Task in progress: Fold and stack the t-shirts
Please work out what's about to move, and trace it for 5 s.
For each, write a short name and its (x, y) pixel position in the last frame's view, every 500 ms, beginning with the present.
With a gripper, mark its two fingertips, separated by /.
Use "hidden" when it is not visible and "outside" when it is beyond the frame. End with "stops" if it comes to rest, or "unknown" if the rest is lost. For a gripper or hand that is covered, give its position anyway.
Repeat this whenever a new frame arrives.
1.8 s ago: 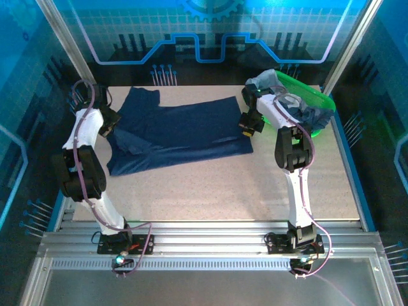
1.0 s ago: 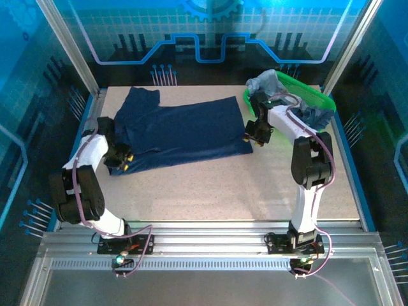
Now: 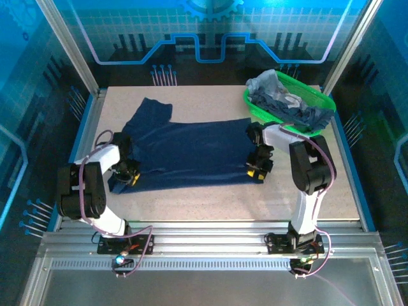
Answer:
navy blue t-shirt: (184, 152) (184, 155) (184, 156) (184, 156) (184, 156) (184, 156) (184, 156) (186, 161) stops
robot's left gripper: (133, 182)/(135, 180) (134, 175)/(139, 168) (138, 178)/(142, 172) (145, 162)/(145, 162) (159, 149)/(159, 149) (161, 151)/(170, 148) (135, 175)/(139, 170) (131, 186)/(136, 181) (131, 134)/(137, 126) (143, 110)/(148, 102) (144, 107)/(150, 98)
robot's right gripper: (253, 176)/(259, 178) (248, 168)/(258, 172) (236, 159)/(248, 163) (234, 155)/(246, 159) (233, 153)/(245, 157) (233, 154)/(245, 157) (240, 164)/(248, 167) (247, 174)/(255, 177) (242, 134)/(252, 137) (248, 127)/(257, 131) (250, 124)/(256, 127)

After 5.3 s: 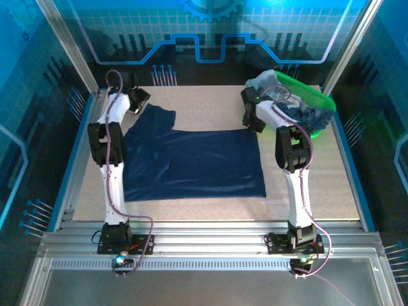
navy blue t-shirt: (186, 162) (186, 162) (186, 162) (186, 162) (186, 162) (186, 162) (186, 162) (186, 162) (186, 163) (187, 168) (188, 172)
green basket of clothes: (289, 104) (289, 104) (297, 104) (303, 105) stops
robot's left gripper: (140, 108)/(146, 99) (140, 108)/(147, 99) (147, 107)/(153, 97) (141, 108)/(148, 98) (143, 107)/(150, 97) (139, 107)/(147, 97) (150, 118)/(155, 115) (146, 117)/(147, 117) (140, 112)/(140, 112) (124, 134)/(125, 134) (116, 157)/(116, 156)
robot's right gripper: (250, 126)/(258, 129) (253, 126)/(256, 128) (264, 118)/(270, 121) (243, 123)/(252, 127) (248, 128)/(254, 131) (248, 133)/(248, 133) (246, 134)/(246, 134) (244, 133)/(245, 133) (243, 127)/(244, 127) (248, 134)/(249, 134) (254, 143)/(255, 143)

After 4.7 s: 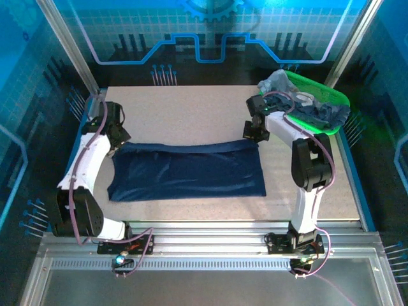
navy blue t-shirt: (187, 171) (188, 173) (188, 175) (188, 176) (188, 177) (188, 177) (189, 177) (196, 172) (209, 162) stops
robot's left gripper: (116, 143)/(117, 143) (116, 164)/(116, 164) (117, 179)/(118, 179) (116, 187)/(116, 186) (116, 191)/(118, 188) (148, 167)/(153, 163) (142, 159)/(147, 155) (149, 161)/(153, 158) (155, 147)/(160, 142) (144, 154)/(149, 151) (145, 152)/(149, 150)
robot's right gripper: (252, 137)/(252, 137) (256, 147)/(256, 147) (258, 155)/(258, 155) (260, 160)/(260, 160) (260, 166)/(267, 167) (255, 163)/(260, 164) (240, 162)/(245, 163) (249, 155)/(253, 156) (256, 138)/(262, 139) (238, 143)/(244, 144) (238, 143)/(244, 145)

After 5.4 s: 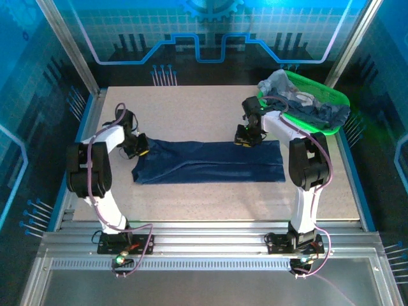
robot's left gripper: (146, 152)/(146, 151) (143, 155)/(143, 155) (137, 167)/(143, 162) (142, 163)/(149, 158) (156, 158)/(164, 152) (162, 155)/(163, 154) (165, 159)/(165, 159) (175, 178)/(175, 178) (172, 184)/(178, 182) (145, 172)/(150, 169) (141, 170)/(148, 168)
robot's right gripper: (238, 143)/(244, 145) (238, 145)/(243, 147) (238, 146)/(243, 147) (231, 149)/(236, 150) (231, 149)/(236, 150) (231, 149)/(236, 150) (232, 151)/(237, 152) (236, 148)/(241, 149) (237, 151)/(243, 152) stops

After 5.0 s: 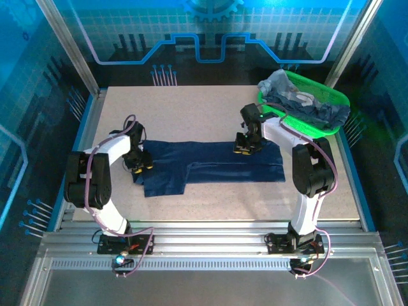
robot's left gripper: (141, 170)/(148, 168) (144, 165)/(145, 165) (145, 165)/(145, 165) (145, 168)/(146, 168) (148, 176)/(152, 173) (149, 164)/(149, 164) (147, 150)/(147, 150) (145, 146)/(148, 144) (160, 144)/(166, 140) (176, 166)/(182, 163) (178, 140)/(182, 137)
robot's right gripper: (237, 151)/(243, 153) (237, 150)/(243, 152) (237, 151)/(243, 152) (236, 150)/(242, 151) (236, 150)/(242, 151) (236, 150)/(242, 151) (236, 150)/(242, 151) (236, 150)/(242, 151) (239, 149)/(245, 150) (253, 145)/(258, 146) (256, 165)/(261, 167)

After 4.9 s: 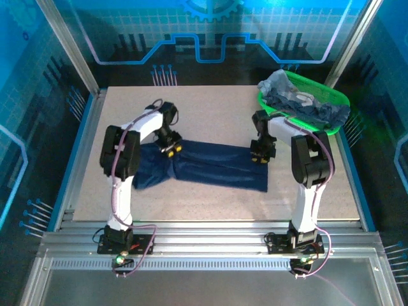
navy blue t-shirt: (200, 164) (214, 149) (214, 149) (216, 150) (217, 151) (217, 150) (217, 150) (217, 150) (216, 150) (213, 149) (213, 140)
robot's left gripper: (173, 155)/(177, 152) (188, 123)/(193, 120) (181, 123)/(185, 120) (196, 123)/(198, 120) (205, 121)/(208, 117) (191, 123)/(198, 116) (189, 210)/(199, 205) (200, 211)/(205, 209) (201, 206)/(201, 206) (197, 199)/(197, 199) (195, 150)/(195, 150)
robot's right gripper: (255, 161)/(261, 162) (244, 180)/(250, 183) (231, 146)/(236, 148) (231, 165)/(236, 167) (228, 168)/(233, 171) (231, 161)/(237, 164) (243, 189)/(253, 193) (243, 200)/(253, 203) (238, 202)/(239, 202) (235, 196)/(235, 196) (229, 153)/(230, 153)

